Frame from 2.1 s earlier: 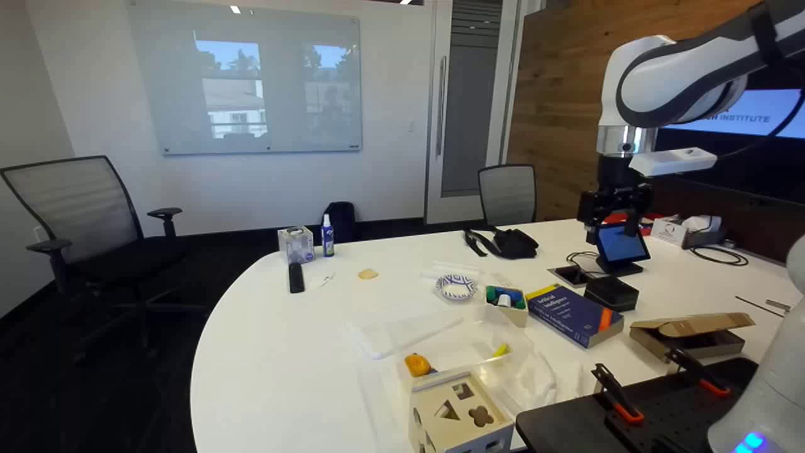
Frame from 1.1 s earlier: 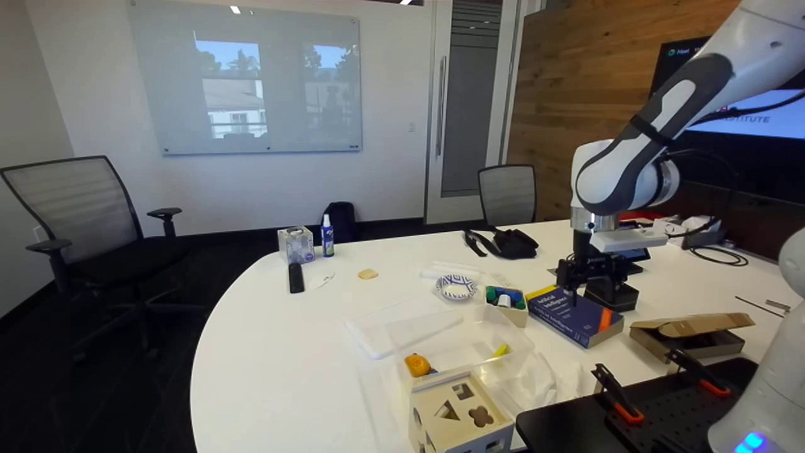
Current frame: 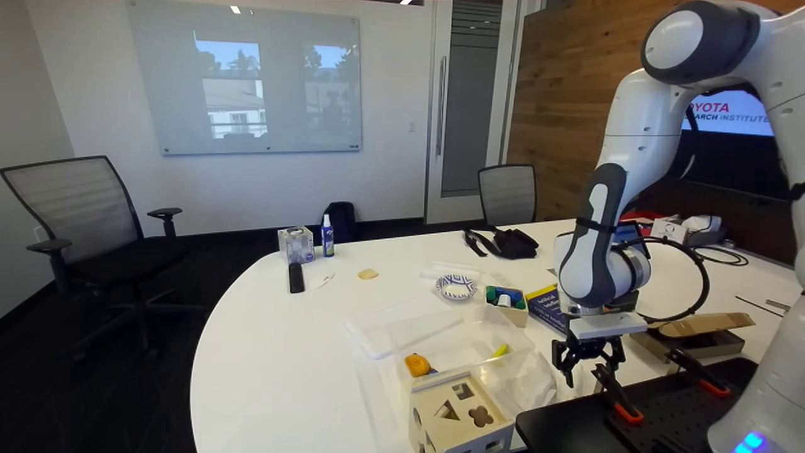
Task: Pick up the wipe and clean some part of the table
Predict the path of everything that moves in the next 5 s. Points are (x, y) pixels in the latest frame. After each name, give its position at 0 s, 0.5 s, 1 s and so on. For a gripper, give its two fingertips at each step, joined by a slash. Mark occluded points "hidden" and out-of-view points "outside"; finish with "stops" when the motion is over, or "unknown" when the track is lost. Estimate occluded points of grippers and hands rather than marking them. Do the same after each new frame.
white wipe: (547, 381) (547, 381) (548, 384) (547, 385) (546, 367) (549, 360) (553, 353) (537, 360) (542, 351) (568, 346) (563, 365)
gripper: (608, 379)/(571, 384) (589, 389)/(553, 392) (580, 402)/(563, 404) (567, 390)/(564, 390) (560, 357)/(557, 356) (554, 346)/(551, 345) (566, 336)/(563, 336) (545, 349)/(543, 349) (546, 335)/(544, 335) (584, 336)/(581, 336) (585, 358)/(582, 359)

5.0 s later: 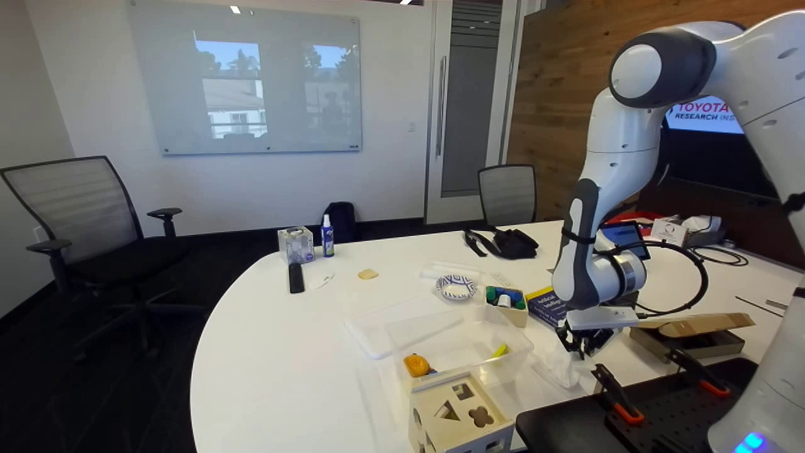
white wipe: (563, 365) (549, 374) (564, 365) (580, 368) (563, 382) (577, 379) (611, 373) (633, 372) (608, 376) (581, 377) (594, 375)
gripper: (585, 358)/(582, 359) (562, 363)/(559, 363) (575, 351)/(572, 351) (603, 364)/(600, 364) (580, 387)/(577, 387) (581, 377)/(578, 377) (623, 372)/(620, 372) (648, 372)/(645, 372) (631, 383)/(627, 383) (591, 383)/(587, 383) (615, 366)/(612, 366)

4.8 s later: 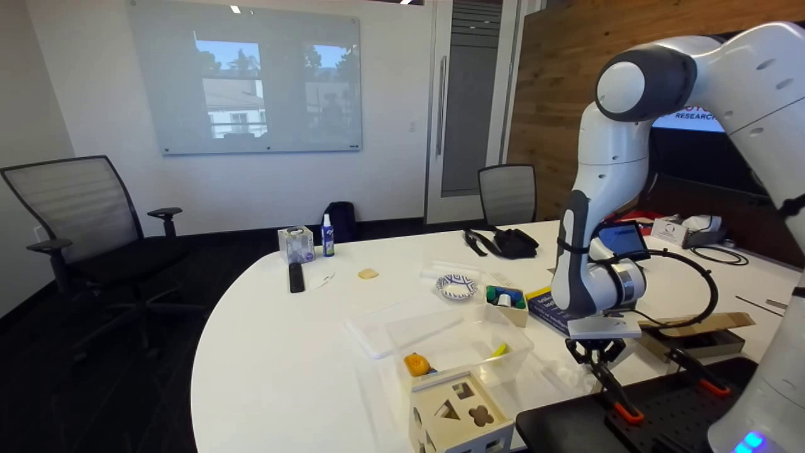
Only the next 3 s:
white wipe: (581, 376) (613, 374) (616, 376) (577, 384) (552, 389) stops
gripper: (599, 373)/(596, 373) (640, 365)/(637, 365) (633, 381)/(629, 381) (580, 391)/(576, 390) (575, 395)/(560, 393) (583, 376)/(547, 368) (595, 343)/(557, 337)

